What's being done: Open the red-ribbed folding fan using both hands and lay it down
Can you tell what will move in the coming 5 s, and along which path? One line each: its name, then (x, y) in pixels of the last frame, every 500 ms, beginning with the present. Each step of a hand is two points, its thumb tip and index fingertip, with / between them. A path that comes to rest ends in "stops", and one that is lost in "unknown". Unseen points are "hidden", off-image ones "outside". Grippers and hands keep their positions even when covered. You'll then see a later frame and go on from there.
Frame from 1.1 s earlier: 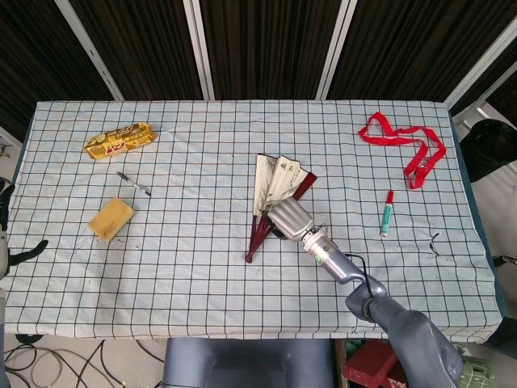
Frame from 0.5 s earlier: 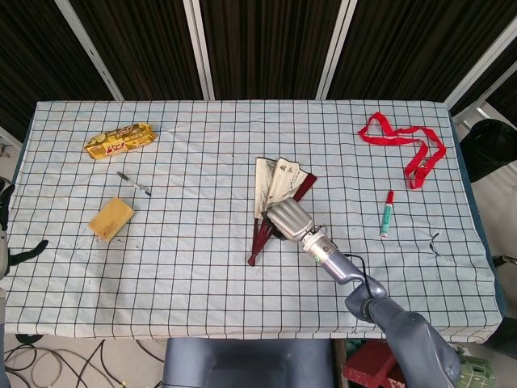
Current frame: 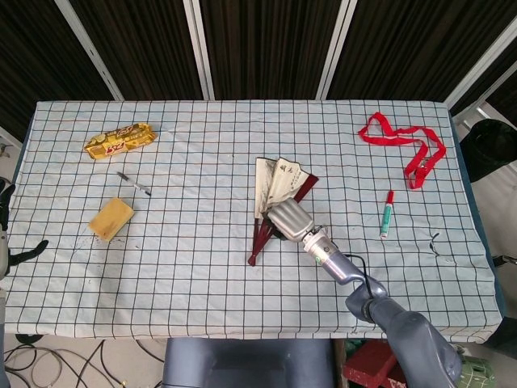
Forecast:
red-ribbed folding fan: (279, 196) (278, 198) (272, 196) (254, 177) (251, 170) (247, 166) (244, 166) (240, 166) (238, 167) (239, 166) (240, 161)
left robot hand: (47, 242)/(14, 185) (47, 242)/(14, 185) (48, 242)/(15, 186) (50, 235)/(15, 178) (84, 189)/(70, 137) (116, 166)/(115, 133) (151, 163)/(155, 137) (184, 165)/(190, 141) (205, 167)/(214, 147) (208, 168)/(216, 154) (199, 164)/(203, 153)
right robot hand: (271, 231)/(268, 223) (267, 229)/(264, 221) (264, 221)/(260, 214) (250, 196)/(246, 187) (246, 187)/(242, 177) (242, 183)/(238, 173) (238, 183)/(236, 172) (233, 182)/(232, 172) (231, 182)/(231, 172) (232, 182)/(232, 172) (244, 181)/(244, 171)

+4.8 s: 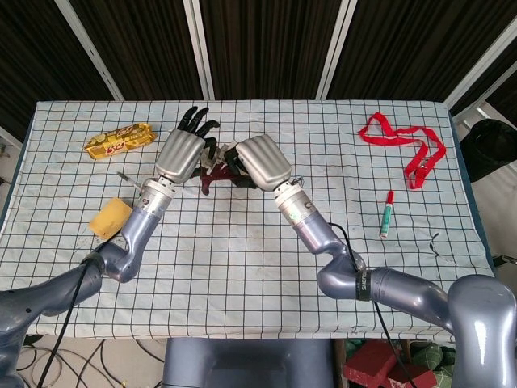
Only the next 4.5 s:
red-ribbed folding fan: (240, 165) (241, 155) (256, 146) (266, 150) (276, 156) (284, 165) (290, 179) (300, 188) (301, 198) (298, 200)
left robot hand: (205, 169)/(211, 157) (189, 158)/(192, 148) (182, 155)/(184, 147) (178, 165)/(181, 154) (177, 175)/(180, 163) (182, 185)/(186, 173) (183, 194)/(186, 184) (185, 196)/(184, 191) (180, 206)/(183, 192) (166, 212)/(174, 176)
right robot hand: (234, 182)/(234, 171) (259, 179)/(258, 170) (286, 178)/(283, 169) (303, 183)/(299, 174) (317, 190)/(313, 181) (325, 198)/(322, 190) (334, 209)/(331, 200) (337, 220)/(329, 199) (339, 229)/(323, 183) (350, 241)/(334, 191)

